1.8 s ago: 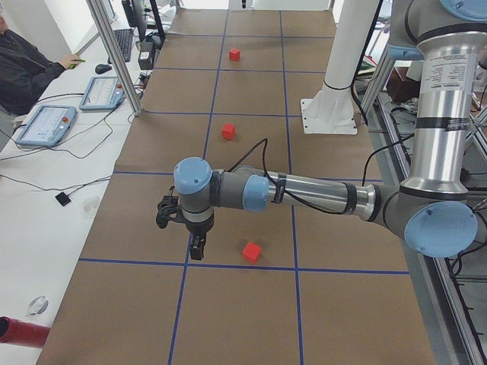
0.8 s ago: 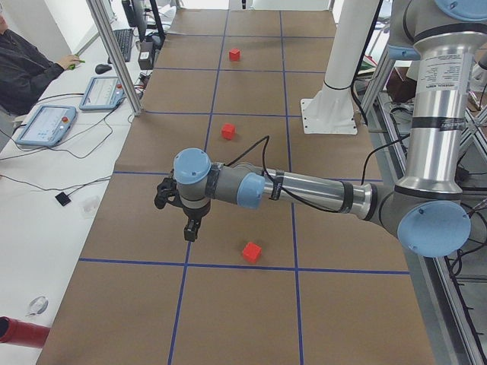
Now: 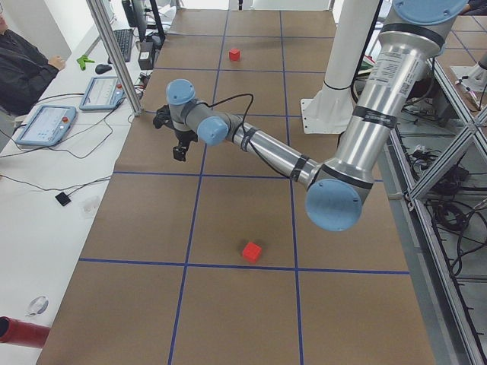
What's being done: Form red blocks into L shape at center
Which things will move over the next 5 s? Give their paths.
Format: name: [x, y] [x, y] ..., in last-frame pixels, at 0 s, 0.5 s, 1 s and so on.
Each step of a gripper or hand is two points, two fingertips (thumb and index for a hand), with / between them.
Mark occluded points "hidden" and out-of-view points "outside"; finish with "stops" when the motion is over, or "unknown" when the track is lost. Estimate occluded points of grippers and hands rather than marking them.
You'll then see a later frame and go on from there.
red cube: hidden hidden [228, 132] [228, 132] [228, 132] [227, 128] [223, 119] [219, 109] stops
robot's left gripper: [185, 156]/[196, 139] [210, 127]/[217, 113] [220, 127]/[228, 115] [224, 133]/[231, 120] [224, 136]/[230, 124] [225, 132]/[229, 125] [223, 118]/[225, 111] [217, 112]/[219, 105] [219, 113]/[220, 106] [222, 112]/[223, 105] [220, 113]/[222, 101]

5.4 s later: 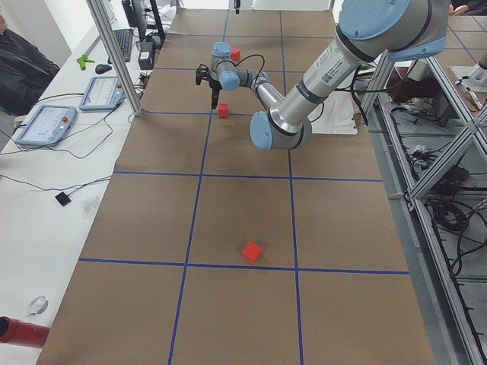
red cube: [234, 55] [234, 55] [234, 55] [234, 55] [234, 55] [234, 55] [234, 55] [234, 54] [234, 54] [235, 60] [237, 78]
robot's left gripper: [214, 109]/[215, 96] [200, 106]/[201, 92] [193, 120]/[195, 105] [191, 123]/[194, 108] [190, 122]/[192, 108] [190, 122]/[192, 108] [190, 122]/[192, 108] [190, 122]/[192, 108] [186, 123]/[188, 108] [178, 144]/[182, 128] [171, 175]/[176, 157]
robot's right gripper: [238, 14]/[236, 9] [238, 30]/[234, 25] [236, 42]/[231, 36] [232, 44]/[234, 38] [230, 52]/[235, 46] [232, 54]/[237, 47] [232, 55]/[237, 49] [230, 57]/[236, 50] [231, 55]/[234, 51] [231, 62]/[233, 59] [233, 79]/[233, 75]

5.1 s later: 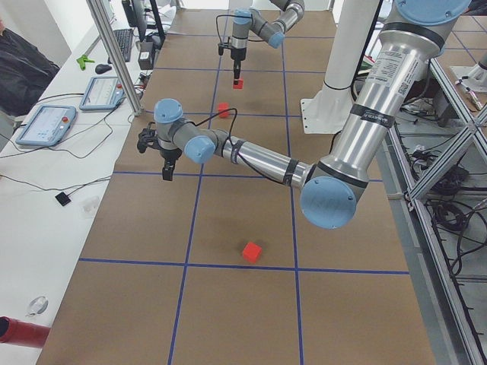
red cube: [238, 84] [239, 94] [238, 102] [236, 105] [235, 106] stops
robot's left gripper: [170, 179]/[176, 160] [168, 182]/[174, 163] [168, 184]/[173, 164] [168, 185]/[173, 166] [168, 186]/[173, 166] [168, 186]/[173, 167] [168, 187]/[173, 167] [167, 190]/[173, 170] [167, 190]/[172, 171] [170, 194]/[175, 175] [197, 226]/[202, 205]
robot's right gripper: [235, 84]/[235, 79] [237, 99]/[237, 93] [236, 107]/[235, 101] [233, 110]/[233, 103] [232, 110]/[232, 103] [232, 109]/[232, 103] [232, 109]/[231, 103] [231, 109]/[230, 103] [231, 110]/[230, 100] [227, 107]/[227, 96] [219, 86]/[221, 77]

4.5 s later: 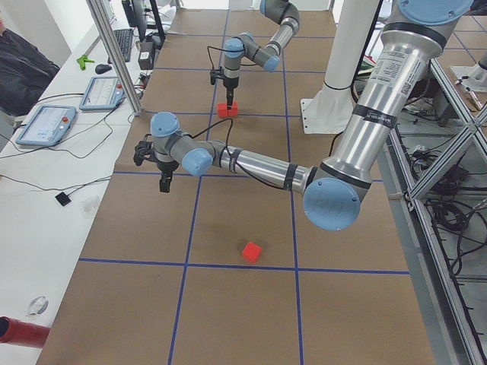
red cube: [251, 252] [251, 252] [251, 252] [251, 252] [251, 252] [251, 252] [251, 251] [250, 247] [242, 235] [227, 207] [217, 172]
hand on the left: outside outside outside [21, 36]/[19, 43] [13, 26]/[11, 22] [9, 27]/[7, 19] [9, 32]/[7, 25] stops
robot's left gripper: [169, 193]/[174, 173] [195, 224]/[200, 203] [222, 247]/[230, 225] [240, 253]/[249, 232] [248, 257]/[257, 236] [248, 261]/[257, 240] [246, 261]/[255, 241] [247, 260]/[253, 245] [242, 241]/[246, 229] [216, 210]/[214, 199] [204, 170]/[196, 162]
robot's right gripper: [227, 107]/[228, 97] [220, 88]/[222, 78] [217, 71]/[219, 62] [217, 70]/[219, 61] stops

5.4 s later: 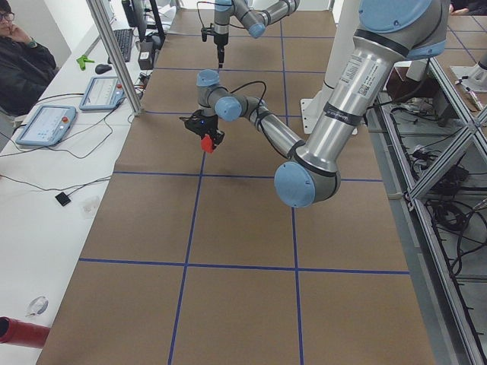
red cube: [208, 144] [213, 135] [218, 126] [221, 119] [221, 117] [221, 116] stops
robot's left gripper: [219, 145]/[210, 141] [232, 131]/[223, 129] [228, 119]/[218, 119] [226, 121]/[216, 122] [225, 118]/[215, 120] [227, 116]/[217, 117] stops

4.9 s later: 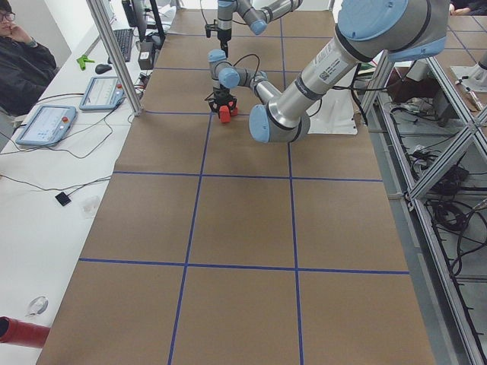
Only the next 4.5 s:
robot's left gripper: [230, 116]/[220, 118] [230, 117]/[220, 118] [230, 116]/[220, 118] [231, 115]/[219, 117] [233, 115]/[217, 117] [236, 119]/[219, 123] [230, 130]/[212, 131] [199, 144]/[184, 138] [169, 162]/[163, 150] [151, 190]/[153, 173]
robot's right gripper: [225, 63]/[223, 55] [224, 63]/[223, 55] [224, 63]/[223, 55] [224, 63]/[223, 55] [224, 63]/[223, 55] [224, 63]/[223, 55] [223, 60]/[222, 52] [217, 42]/[217, 35] [216, 19]/[216, 11] [221, 5]/outside

